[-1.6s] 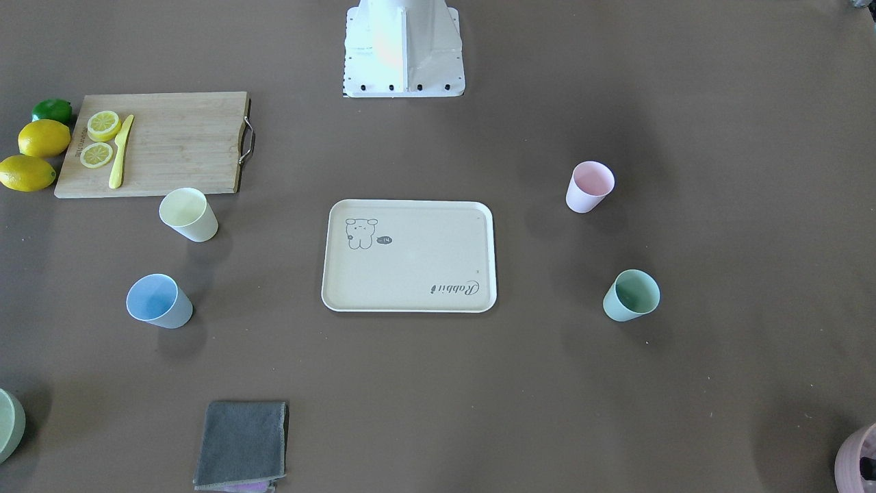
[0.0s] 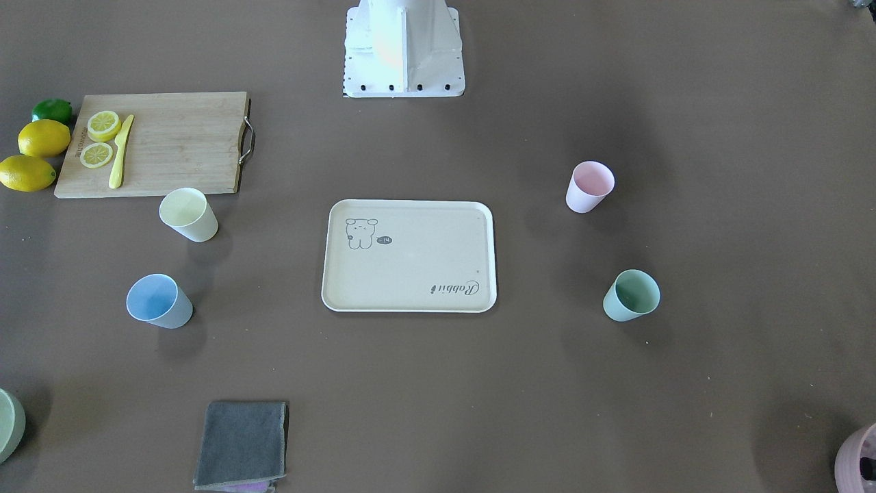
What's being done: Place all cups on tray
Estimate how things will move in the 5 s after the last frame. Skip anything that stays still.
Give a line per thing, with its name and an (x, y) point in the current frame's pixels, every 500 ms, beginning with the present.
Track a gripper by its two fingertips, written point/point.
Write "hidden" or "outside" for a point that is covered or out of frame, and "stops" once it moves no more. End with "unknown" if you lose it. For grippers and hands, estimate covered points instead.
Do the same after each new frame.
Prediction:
pink cup: (590, 186) (590, 186) (590, 186) (590, 186) (590, 186) (586, 185) (579, 184) (554, 184) (529, 187) (504, 195) (480, 202)
pale yellow cup: (189, 215) (189, 215) (189, 215) (189, 215) (189, 215) (189, 215) (189, 215) (189, 215) (202, 214) (238, 212) (274, 209)
robot's left gripper: outside outside (850, 167)/(799, 159) (752, 175)/(703, 169) (673, 183)/(627, 178) (635, 187)/(598, 182) (602, 185)/(596, 184) (592, 182)/(590, 182) (537, 188)/(536, 188) (493, 200)/(492, 200) (491, 205)/(483, 205)
robot's right gripper: outside outside outside (47, 183)/outside (110, 186)/(57, 198) (134, 193)/(84, 205) (148, 200)/(100, 211) (176, 207)/(132, 217) (177, 211)/(156, 215) (180, 214)/(179, 214) (236, 212)/(234, 213)

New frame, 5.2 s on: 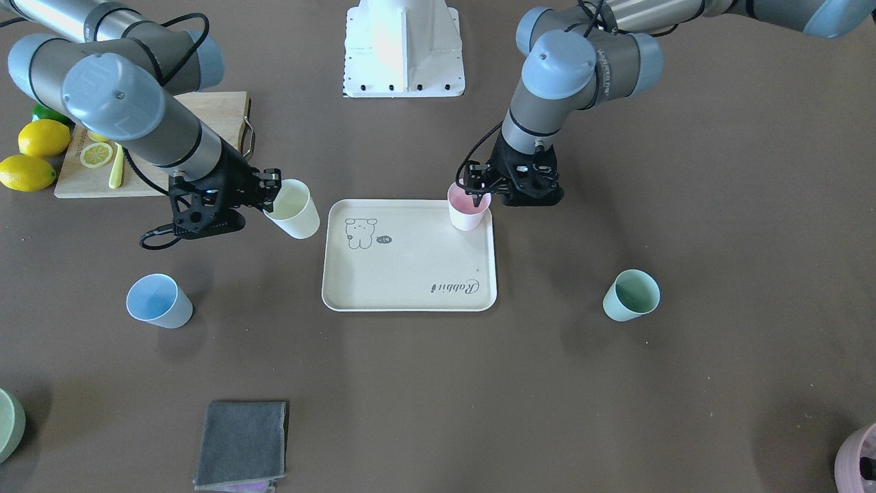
pale yellow cup: (292, 208) (329, 217) (354, 223) stops
green cup: (631, 296) (631, 296) (629, 295) (624, 292) (618, 289) (603, 285) (552, 279) (517, 272) (482, 264) (475, 262) (476, 261)
blue cup: (159, 301) (159, 301) (159, 301) (159, 301) (159, 301) (159, 301) (159, 301) (168, 299) (176, 298) (236, 284) (309, 268)
robot's left gripper: (510, 204)/(482, 204) (590, 225)/(540, 221) (684, 275)/(630, 269) (704, 301)/(652, 295) (665, 299)/(636, 296) (624, 289)/(623, 289) (571, 282)/(570, 282) (516, 267)/(515, 267) (495, 259)/(493, 259) (510, 257)/(485, 256) (602, 266)/(552, 262)
robot's right gripper: (271, 208)/(270, 209) (327, 215)/(326, 216) (345, 212)/(327, 214) (296, 223)/(244, 229) (192, 250)/(135, 260) (143, 283)/(82, 291) (131, 305)/(78, 312) (139, 298)/(100, 304) (148, 295)/(142, 296) (238, 282)/(236, 282) (331, 251)/(329, 251)

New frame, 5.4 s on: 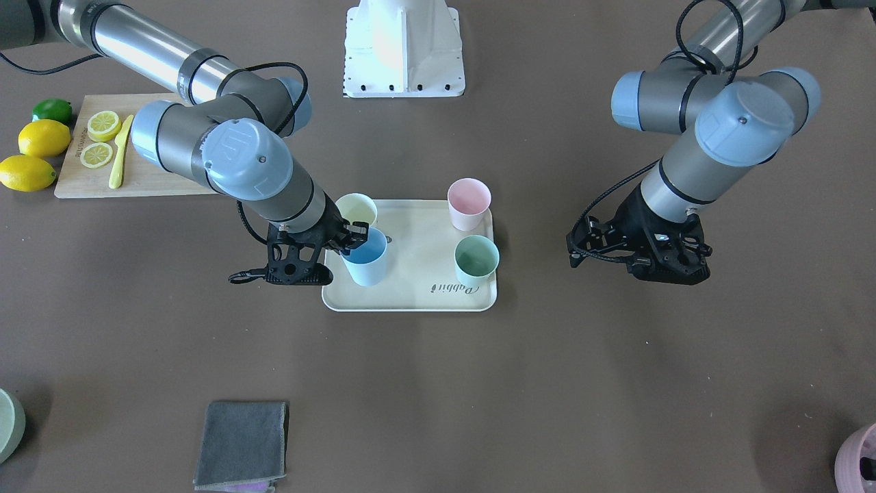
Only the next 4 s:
robot's left gripper: (626, 267)/(575, 262) (642, 263)/(589, 258) (713, 240)/(655, 233) (857, 218)/(793, 207) outside/(834, 179) outside/(843, 164) outside/(861, 158) outside/(862, 158) outside/(874, 161)
robot's right gripper: (347, 251)/(343, 251) (342, 260)/(300, 260) (168, 260)/(113, 266) outside outside outside outside outside outside

